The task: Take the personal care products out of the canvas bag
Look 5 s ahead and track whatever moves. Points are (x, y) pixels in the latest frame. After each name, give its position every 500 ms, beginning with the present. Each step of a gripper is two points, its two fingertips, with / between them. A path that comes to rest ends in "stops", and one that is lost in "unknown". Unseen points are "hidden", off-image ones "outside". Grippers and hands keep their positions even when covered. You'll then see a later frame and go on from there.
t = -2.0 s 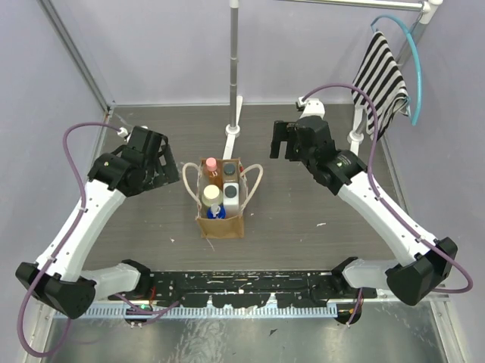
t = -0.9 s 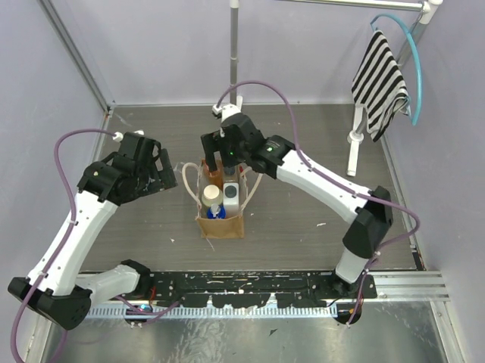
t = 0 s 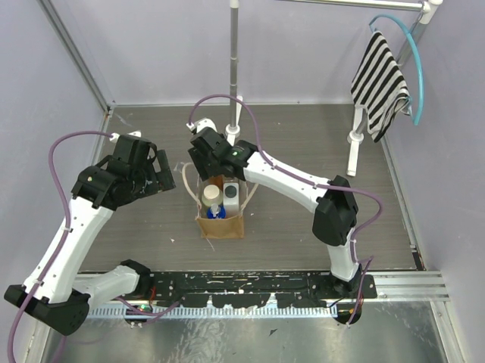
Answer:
amber bottle with pink cap: (214, 177) (214, 177) (214, 172) (246, 135) (277, 143) (288, 172) (286, 174) (285, 177) stops
clear bottle with dark cap: (230, 182) (230, 182) (230, 182) (227, 182) (229, 182) (230, 182) (230, 182) (230, 182) (230, 182) (229, 180) (205, 161)
robot's left gripper: (144, 189)/(173, 181) (144, 190)/(173, 182) (144, 193)/(173, 185) (143, 194)/(173, 186) (145, 195)/(174, 187) (159, 172)/(187, 170) (206, 173)/(232, 178) (216, 174)/(239, 179) (224, 170)/(239, 173) (224, 176)/(237, 179) (207, 143)/(223, 146)
robot's right gripper: (205, 170)/(222, 162) (206, 175)/(219, 168) (205, 169)/(220, 162) (223, 123)/(241, 117) (276, 124)/(293, 123) (279, 158)/(295, 157) (279, 161)/(294, 161) (278, 163)/(294, 163) (274, 151)/(301, 152) (277, 143)/(305, 145) (233, 153)/(262, 147)

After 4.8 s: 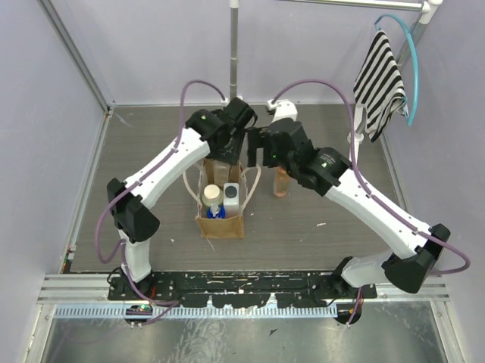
clear bottle with dark cap: (222, 168) (170, 148) (155, 162) (164, 183) (167, 195) (168, 200) stops
white bottle with dark cap: (231, 201) (231, 201) (231, 201) (231, 201) (231, 199) (250, 161) (275, 133) (280, 148) (283, 153) stops
robot's left gripper: (217, 158)/(232, 162) (146, 126)/(165, 124) (146, 154)/(163, 153) (158, 177)/(173, 176) (160, 191)/(174, 189) (154, 195)/(181, 189) (143, 164)/(173, 155) (184, 159)/(215, 158) (197, 182)/(225, 183) (210, 190)/(226, 191) (210, 188)/(223, 189)
robot's right gripper: (249, 151)/(279, 147) (219, 173)/(246, 165) (218, 197)/(241, 189) (223, 199)/(239, 195) (222, 192)/(237, 187) (224, 140)/(240, 136) (267, 113)/(283, 113) (273, 136)/(287, 135) (275, 142)/(289, 141) (277, 143)/(291, 143) (270, 134)/(297, 134)

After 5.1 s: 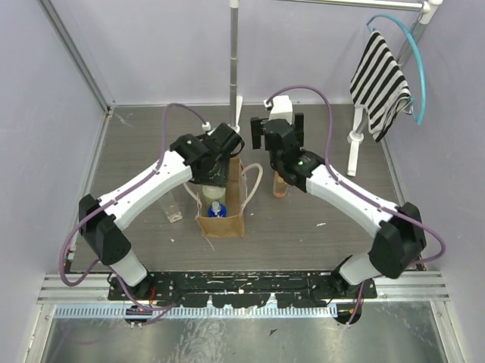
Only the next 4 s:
pale green bottle with cream cap: (214, 190) (185, 151) (146, 156) (154, 172) (163, 184) (165, 187) stops
orange pump bottle with blue top: (217, 216) (217, 216) (217, 216) hidden (221, 208) (241, 163) (257, 136) (255, 158) (255, 159)
robot's left gripper: (209, 182)/(222, 184) (175, 133)/(192, 131) (131, 139)/(146, 135) (144, 159)/(158, 156) (152, 171)/(166, 168) (149, 177)/(176, 168) (146, 174)/(173, 165) (134, 159)/(163, 147) (132, 162)/(161, 151)
robot's right gripper: (262, 131)/(291, 129) (227, 151)/(255, 144) (207, 187)/(231, 178) (209, 216)/(229, 207) (212, 209)/(228, 201) (233, 143)/(252, 139) (251, 125)/(268, 123) (247, 149)/(263, 148) (259, 130)/(286, 130)

